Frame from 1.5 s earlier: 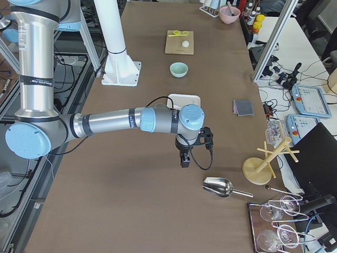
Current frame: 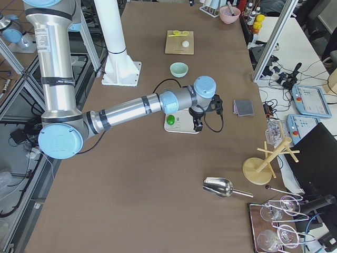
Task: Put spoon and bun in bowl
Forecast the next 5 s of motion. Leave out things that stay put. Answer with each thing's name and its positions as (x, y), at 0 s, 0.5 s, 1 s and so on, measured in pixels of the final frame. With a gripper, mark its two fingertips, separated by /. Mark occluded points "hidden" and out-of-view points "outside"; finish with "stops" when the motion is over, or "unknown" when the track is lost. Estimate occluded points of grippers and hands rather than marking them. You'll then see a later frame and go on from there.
white spoon: hidden hidden (179, 108) (179, 108) (179, 108) (180, 99) (181, 88) (181, 81) (181, 73) stops
left gripper: (199, 131)/(198, 128) (194, 123)/(193, 120) (189, 114)/(188, 111) (188, 112)/(187, 110) (188, 111)/(187, 110) (188, 102)/(188, 100) (189, 92)/(189, 90) (189, 84)/(189, 82) (189, 76)/(189, 75) stops
right gripper: (191, 6)/(192, 5) (193, 15)/(194, 13) (195, 23)/(196, 22) (196, 25)/(196, 24) (196, 26)/(196, 25) (196, 26)/(196, 24) (196, 26)/(196, 25) (196, 28)/(196, 26) (195, 29)/(195, 28) (190, 34)/(190, 32) (185, 39)/(185, 36)

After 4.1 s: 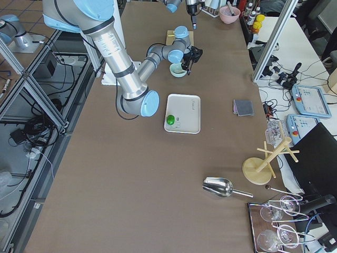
white round bun: hidden hidden hidden hidden hidden hidden (179, 60) (176, 67) stops
left gripper: (189, 74)/(189, 73) (188, 76)/(188, 73) (188, 78)/(188, 74) (188, 80)/(188, 76) (189, 84)/(189, 80) (193, 90)/(193, 87) (196, 97)/(195, 94) (197, 111)/(196, 107) (195, 137)/(195, 133) (193, 157)/(193, 154) (191, 170)/(190, 166)
right gripper: (195, 30)/(195, 28) (189, 35)/(189, 33) (185, 39)/(185, 37) (185, 40)/(185, 37) (184, 44)/(184, 41) (182, 52)/(182, 49) (181, 54)/(181, 52) (183, 44)/(183, 41) (190, 23)/(189, 21) (193, 9)/(193, 7) (194, 4)/(194, 2)

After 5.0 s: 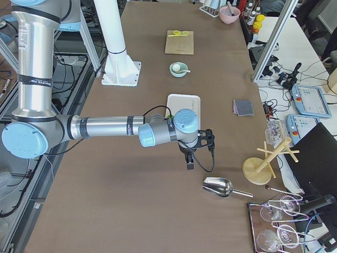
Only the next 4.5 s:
right gripper: (194, 4)/(194, 2) outside outside (190, 3)/(190, 1) outside outside (186, 3)/(186, 1) stops

